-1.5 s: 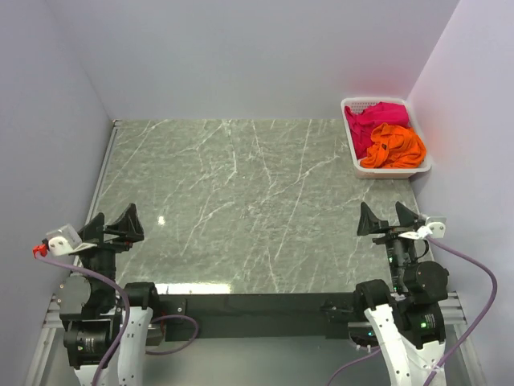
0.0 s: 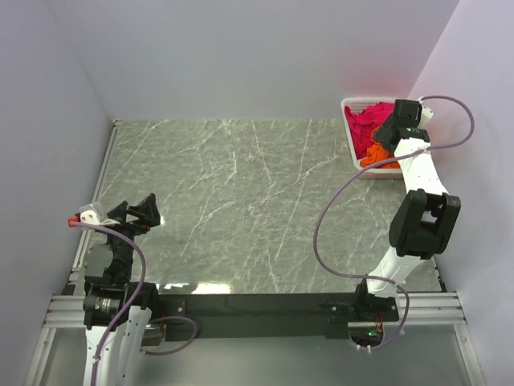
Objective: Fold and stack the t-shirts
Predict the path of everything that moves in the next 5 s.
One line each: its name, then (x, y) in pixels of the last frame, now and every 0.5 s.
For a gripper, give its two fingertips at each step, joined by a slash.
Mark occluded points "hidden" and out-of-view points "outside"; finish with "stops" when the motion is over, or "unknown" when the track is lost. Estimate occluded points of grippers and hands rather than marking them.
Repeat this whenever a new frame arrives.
orange t-shirt: (394, 147) (394, 147) (394, 147) (366, 140) (280, 134) (266, 211) (273, 215) stops
robot's left gripper: (127, 201)/(152, 193) (128, 200)/(153, 193) (129, 200)/(154, 193) (129, 200)/(154, 193) (130, 200)/(155, 193) (139, 199)/(163, 194) (191, 215)/(211, 211) (212, 211)/(235, 208) (217, 214)/(237, 212) (221, 213)/(239, 210) (234, 208)/(235, 208)
robot's right gripper: (380, 141)/(395, 152) (378, 149)/(386, 155) (381, 158)/(381, 158) (342, 105)/(342, 105) (299, 56)/(299, 56) (322, 165)/(322, 165) (319, 201)/(334, 204) (267, 229)/(280, 222) (269, 231)/(272, 229) (298, 192)/(298, 192) (313, 184)/(313, 184)

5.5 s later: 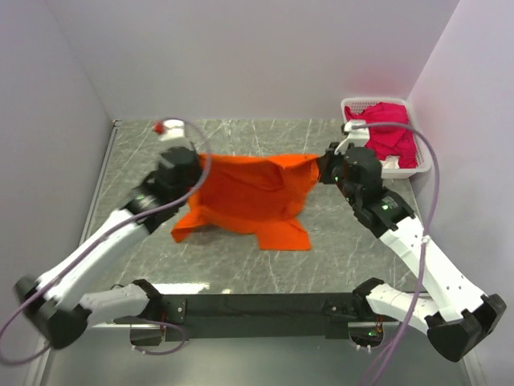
orange t-shirt: (247, 197) (239, 185) (257, 202) (240, 197) (237, 194) (237, 194) (237, 194) (237, 194) (237, 194) (235, 193) (232, 192)
robot's left gripper: (198, 158)/(198, 158) (162, 157)/(162, 157) (168, 157)/(168, 157) (191, 151)/(191, 151) (165, 147)/(190, 142) (139, 223)/(154, 212) (150, 234)/(162, 225) (156, 236)/(168, 227) (161, 230)/(161, 230) (150, 208)/(150, 208) (149, 209)/(149, 209)
robot's right gripper: (319, 159)/(319, 159) (336, 139)/(336, 139) (373, 140)/(373, 140) (307, 131)/(307, 131) (295, 123)/(311, 122) (278, 215)/(292, 211) (276, 226)/(289, 222) (277, 226)/(289, 222) (277, 230)/(289, 226) (275, 243)/(288, 239) (278, 236)/(278, 236)

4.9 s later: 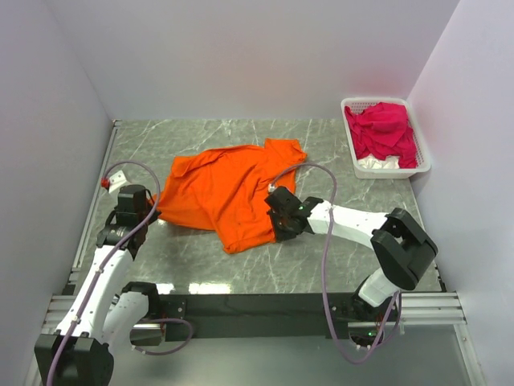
orange t-shirt: (234, 193) (224, 189) (224, 185) (224, 185) (224, 185) (224, 185) (224, 185) (224, 185) (224, 185) (227, 179) (235, 147)
robot's left gripper: (150, 209)/(150, 209) (145, 209)/(145, 209) (147, 209)/(147, 209) (148, 210)/(148, 210) (148, 210)/(148, 210) (148, 210)/(148, 210) (148, 210)/(148, 210) (148, 210)/(148, 210) (148, 210)/(148, 210) (144, 207)/(144, 207) (110, 115)/(110, 115)
robot's right gripper: (277, 239)/(278, 239) (278, 170)/(278, 170) (279, 193)/(285, 192) (269, 183)/(276, 184) (270, 190)/(277, 193) (269, 194)/(273, 195) (269, 193)/(272, 194) (268, 191)/(271, 192) (270, 193)/(270, 193) (291, 181)/(291, 181) (367, 99)/(367, 99)

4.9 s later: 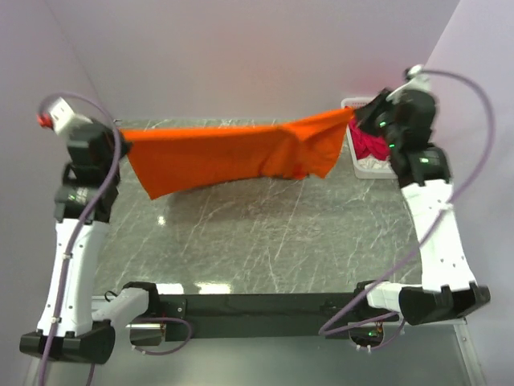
orange t-shirt: (235, 153) (236, 151) (243, 217) (244, 232) (243, 222) (243, 219) (242, 224) (242, 228) stops
robot's left gripper: (118, 133)/(118, 133) (46, 116)/(46, 116) (78, 135)/(78, 135) (150, 182)/(150, 182) (155, 163)/(155, 163) (152, 165)/(152, 165) (150, 178)/(150, 178) (150, 193)/(150, 193) (154, 201)/(154, 201) (151, 206)/(157, 201) (145, 197)/(153, 190)
robot's right gripper: (356, 111)/(356, 111) (442, 114)/(442, 114) (441, 130)/(441, 130) (332, 147)/(332, 147) (316, 133)/(316, 133) (317, 141)/(317, 141) (318, 159)/(318, 159) (318, 174)/(318, 174) (319, 191)/(319, 191) (314, 202)/(321, 205) (311, 172)/(318, 176)

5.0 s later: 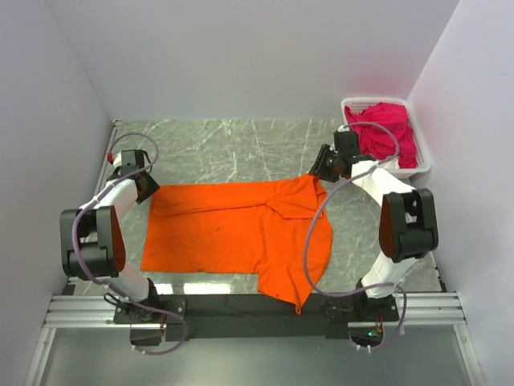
robot's left gripper: (145, 197)/(153, 190) (150, 196)/(157, 191) (154, 196)/(155, 195) (151, 192)/(151, 192) (147, 191)/(154, 185) (140, 197)/(154, 186) (147, 206)/(156, 200) stops
robot's right gripper: (310, 173)/(318, 176) (307, 173)/(314, 176) (311, 176)/(314, 177) (323, 178)/(323, 178) (322, 171)/(327, 174) (314, 189)/(321, 192) (289, 202)/(297, 201) (273, 205)/(280, 202) (280, 205)/(280, 205) (270, 206)/(270, 206) (274, 207)/(283, 204)

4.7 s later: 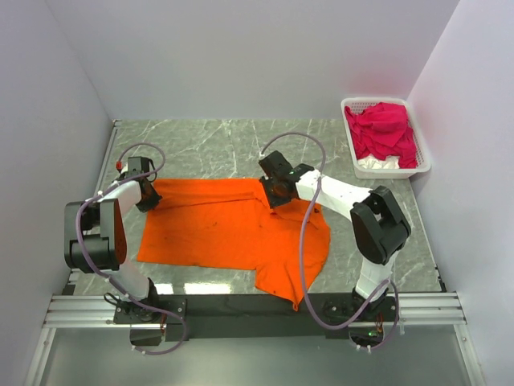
robot's left gripper: (152, 207)/(153, 207) (152, 205)/(159, 201) (205, 198)/(223, 194) (196, 186)/(210, 179) (185, 189)/(198, 182) (183, 188)/(199, 179) (171, 177)/(189, 167) (160, 199)/(176, 189) (157, 199)/(175, 188) (152, 189)/(172, 176) (162, 192)/(180, 180)
robot's right gripper: (271, 205)/(276, 204) (281, 201)/(290, 199) (312, 184)/(319, 187) (311, 174)/(316, 178) (315, 173)/(315, 173) (323, 174)/(325, 176) (288, 175)/(292, 176) (277, 204)/(281, 204) (292, 211)/(297, 212) (311, 198)/(316, 200) (304, 188)/(308, 191)

